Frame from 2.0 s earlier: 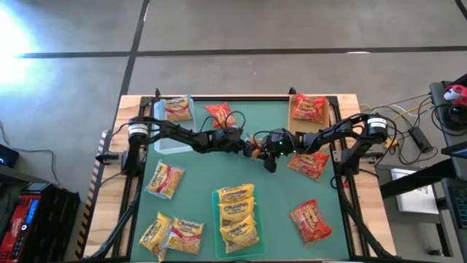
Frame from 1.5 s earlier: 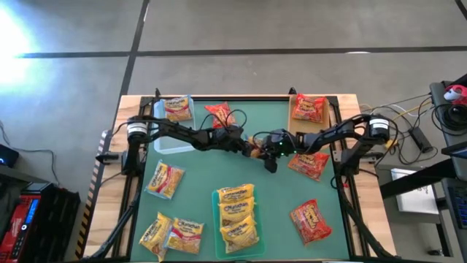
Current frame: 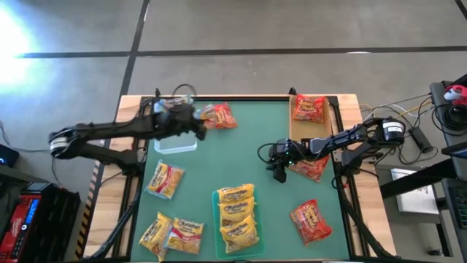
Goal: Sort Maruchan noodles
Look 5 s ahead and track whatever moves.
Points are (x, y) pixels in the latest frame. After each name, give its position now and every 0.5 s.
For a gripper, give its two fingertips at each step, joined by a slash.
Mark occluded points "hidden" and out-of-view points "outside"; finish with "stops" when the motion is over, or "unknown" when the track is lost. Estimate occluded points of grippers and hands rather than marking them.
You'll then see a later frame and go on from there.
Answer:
yellow noodle packet with pink stripe: (207, 116) (181, 110) (179, 111) (179, 113) (179, 115) (179, 120) (178, 123) stops
robot's left gripper: (201, 118)/(204, 119) (176, 115)/(179, 116) (176, 115)/(178, 116) (179, 117)/(182, 118) (174, 115)/(178, 117) (160, 107)/(171, 111) (186, 119)/(193, 124) (197, 128)/(202, 134) (203, 132)/(207, 138) (205, 133)/(209, 139) (209, 129)/(213, 135)
robot's right gripper: (266, 169)/(267, 164) (266, 169)/(267, 164) (266, 169)/(267, 164) (266, 168)/(266, 164) (266, 168)/(266, 164) (266, 168)/(266, 164) (266, 168)/(266, 164) (266, 168)/(266, 164) (266, 168)/(266, 164) (263, 167)/(264, 163) (253, 151)/(254, 146)

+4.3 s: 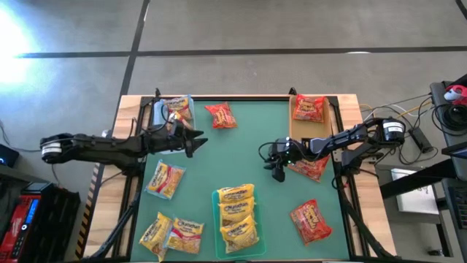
yellow noodle packet with pink stripe: (177, 126) (176, 126) (176, 126) (176, 127) (178, 128) (185, 131) (181, 131) (177, 131) (179, 130) (180, 129) (180, 123)
light blue plastic tray: (175, 126) (175, 126) (175, 126) (175, 126) (177, 127) (184, 130) (180, 129) (176, 129) (175, 128) (175, 128) (176, 123)
yellow noodle packet with pink stripe: (177, 109) (177, 109) (178, 109) (178, 109) (182, 111) (192, 115) (188, 114) (182, 113) (181, 113) (181, 113) (182, 107)
red noodle packet: (222, 116) (222, 116) (222, 116) (222, 116) (225, 124) (230, 137) stops
robot's left gripper: (204, 133)/(208, 139) (207, 132)/(211, 138) (213, 120)/(219, 127) (216, 107)/(223, 113) (218, 115)/(224, 120) (225, 124)/(229, 132) (210, 116)/(216, 123) (206, 111)/(213, 117) (187, 146)/(194, 153) (167, 151)/(174, 158) (164, 139)/(172, 146)
robot's right gripper: (264, 167)/(264, 163) (259, 163)/(260, 159) (253, 138)/(254, 134) (258, 138)/(259, 134) (260, 141)/(262, 136) stops

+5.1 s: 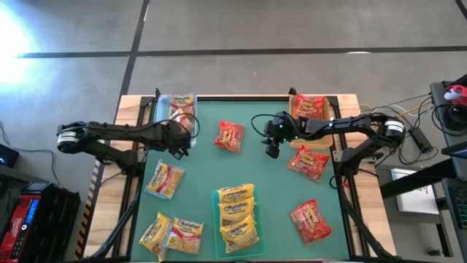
red noodle packet: (230, 136) (230, 136) (233, 134) (236, 133) (240, 132) stops
robot's left gripper: (165, 137)/(173, 143) (176, 128)/(184, 133) (209, 132)/(216, 139) (216, 131)/(222, 138) (228, 126)/(233, 134) (232, 137)/(235, 146) (231, 140)/(234, 148) (226, 127)/(231, 135) (231, 131)/(236, 137) (231, 132)/(236, 139) (225, 131)/(231, 138)
robot's right gripper: (262, 142)/(263, 137) (261, 141)/(262, 136) (258, 138)/(258, 133) (257, 138)/(258, 133) (259, 134)/(260, 129) (257, 126)/(259, 121) (254, 120)/(256, 115) (253, 132)/(254, 128) (252, 147)/(251, 143) (255, 130)/(256, 125) (255, 127)/(258, 121)

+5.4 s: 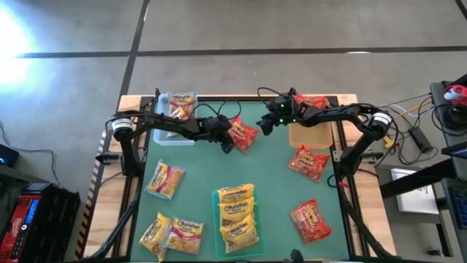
red noodle packet: (242, 134) (244, 133) (244, 132) (244, 132) (244, 133) (245, 133) (247, 134) (255, 126) (263, 118) (284, 105) (302, 107)
robot's right gripper: (257, 123)/(261, 118) (257, 121)/(263, 116) (253, 126)/(257, 120) (250, 130)/(256, 126) (247, 133)/(252, 129) (248, 134)/(251, 130) (249, 134)/(251, 133) (252, 134)/(252, 133) (264, 125)/(264, 125) (290, 103)/(291, 103) (309, 112)/(309, 112)

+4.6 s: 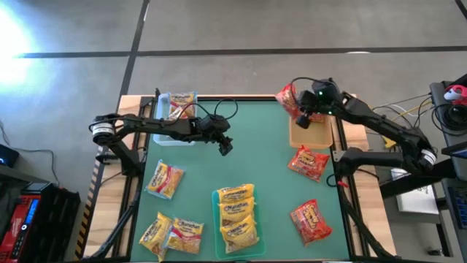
red noodle packet: (290, 102) (305, 108) (306, 114) (306, 117) stops
red noodle packet: (309, 163) (309, 163) (309, 163) (309, 163) (309, 163) (309, 163) (309, 163) (308, 164) (301, 163) (274, 166) (267, 166)
robot's left gripper: (227, 131)/(232, 139) (228, 131)/(233, 139) (228, 131)/(233, 139) (228, 132)/(233, 140) (228, 132)/(233, 140) (235, 131)/(239, 139) (242, 140)/(246, 149) stops
robot's right gripper: (295, 104)/(295, 103) (309, 113)/(309, 112) (308, 118)/(308, 118) (314, 110)/(315, 109) (304, 107)/(305, 106) (290, 150)/(291, 149) (302, 163)/(303, 162) (318, 166)/(319, 165) (311, 165)/(312, 164) (275, 161)/(276, 160) (273, 176)/(273, 175)

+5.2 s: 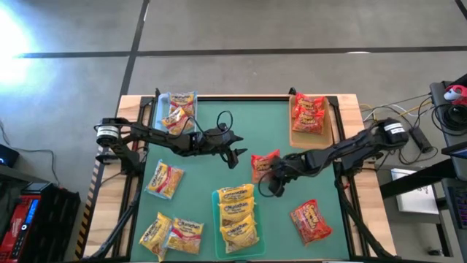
red noodle packet: (266, 166) (260, 149) (260, 145) (260, 143) (259, 141) (257, 139) (256, 138) (250, 134) stops
robot's left gripper: (243, 140)/(247, 149) (243, 140)/(247, 149) (245, 141)/(249, 150) (253, 139)/(258, 148) (252, 136)/(256, 144) (249, 133)/(254, 141) (250, 137)/(254, 146) (242, 133)/(247, 141) (244, 135)/(248, 144) (254, 135)/(259, 144) (258, 132)/(263, 140)
robot's right gripper: (271, 180)/(271, 179) (258, 164)/(259, 163) (258, 157)/(259, 156) (270, 150)/(271, 148) (273, 147)/(274, 145) (271, 146)/(272, 145) (273, 141)/(274, 140) (271, 141)/(272, 139) (270, 138)/(274, 132) (271, 129)/(275, 124) (265, 130)/(269, 124)

